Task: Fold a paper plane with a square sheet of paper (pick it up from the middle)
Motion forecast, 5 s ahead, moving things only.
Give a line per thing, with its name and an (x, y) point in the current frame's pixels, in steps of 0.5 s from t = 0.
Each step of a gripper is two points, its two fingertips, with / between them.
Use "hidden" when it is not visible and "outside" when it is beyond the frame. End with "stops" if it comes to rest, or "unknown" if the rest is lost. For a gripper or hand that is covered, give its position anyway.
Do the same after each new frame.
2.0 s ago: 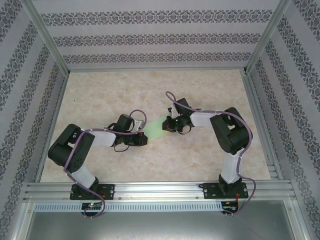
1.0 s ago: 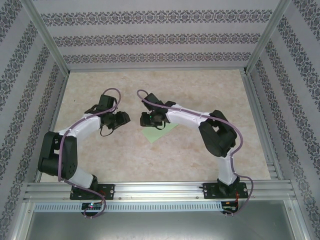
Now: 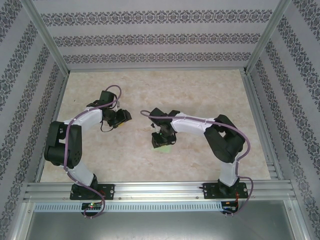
robot's left gripper: (123, 124)/(130, 120) (136, 134)/(145, 130) (144, 140)/(154, 136) (147, 145)/(157, 142) (149, 148)/(159, 145) (151, 147)/(159, 144) (154, 142)/(162, 140) (154, 141)/(161, 140) (155, 140)/(161, 139) (156, 143)/(159, 142) (155, 141)/(157, 141)
robot's right gripper: (156, 147)/(161, 146) (162, 132)/(168, 134) (164, 131)/(170, 133) (164, 130)/(170, 132) stops

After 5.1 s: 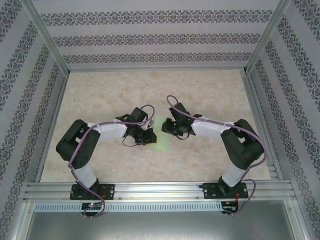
robot's left gripper: (154, 143)/(156, 142) (153, 144)/(156, 143) (157, 139)/(160, 138) (158, 139)/(163, 137) (159, 139)/(162, 138) (159, 139)/(161, 138) (161, 138)/(163, 137) stops
robot's right gripper: (163, 130)/(166, 131) (162, 138)/(162, 139) (163, 138)/(164, 138) (169, 137)/(174, 139) (165, 136)/(170, 138) (163, 138)/(164, 138) (165, 138)/(165, 138) (167, 137)/(167, 137) stops

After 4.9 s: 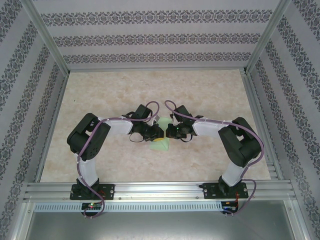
robot's left gripper: (162, 139)/(164, 138) (161, 140)/(163, 139) (161, 140)/(162, 139) (160, 140)/(162, 139) (160, 140)/(162, 140) (160, 141)/(161, 140) (160, 140)/(161, 140) (159, 138)/(160, 137) (157, 137)/(158, 137) (154, 133)/(159, 131) (152, 129)/(158, 127)

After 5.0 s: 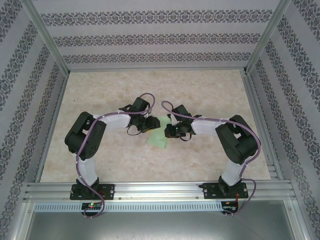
robot's left gripper: (152, 129)/(158, 127) (157, 129)/(158, 129) (157, 135)/(158, 134) stops
robot's right gripper: (166, 135)/(167, 136) (166, 135)/(167, 135) (166, 136)/(168, 136) (161, 137)/(163, 137) (158, 141)/(159, 141) (158, 141)/(158, 141) (158, 143)/(159, 143) (158, 145)/(159, 145) (159, 146)/(160, 146) (163, 149)/(164, 149) (158, 142)/(158, 142)

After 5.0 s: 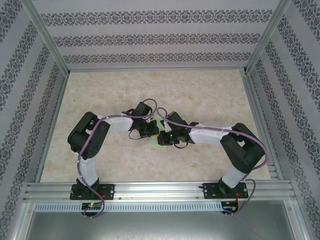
robot's left gripper: (157, 135)/(158, 135) (157, 135)/(158, 135) (157, 135)/(158, 135) (157, 135)/(158, 135) (157, 135)/(158, 135) (159, 137)/(160, 137) (159, 137)/(162, 136) (160, 141)/(160, 141) (160, 142)/(160, 142) (158, 141)/(159, 141) (156, 139)/(158, 138)
robot's right gripper: (158, 142)/(159, 142) (161, 144)/(161, 144) (168, 151)/(168, 151) (161, 140)/(161, 140) (164, 145)/(164, 145) (164, 145)/(164, 145) (163, 145)/(163, 145) (163, 145)/(163, 145) (163, 145)/(163, 145) (163, 146)/(163, 146) (162, 143)/(162, 143)

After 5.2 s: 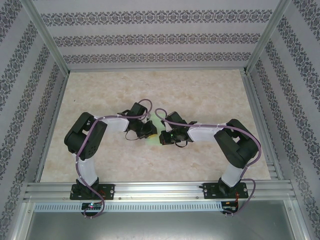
robot's left gripper: (155, 135)/(156, 134) (149, 126)/(150, 126) (152, 127)/(153, 127) (156, 134)/(157, 134) (156, 134)/(157, 134) (156, 134)/(156, 134) (156, 131)/(160, 130) (150, 134)/(156, 131) (150, 137)/(156, 133) (155, 137)/(161, 134) (159, 136)/(164, 134)
robot's right gripper: (161, 143)/(161, 143) (161, 143)/(162, 143) (163, 144)/(163, 144) (165, 146)/(165, 146) (160, 141)/(160, 141) (166, 148)/(166, 148) (170, 139)/(174, 140) (166, 129)/(172, 131) (164, 133)/(166, 133) (167, 132)/(168, 132) (168, 132)/(169, 133)

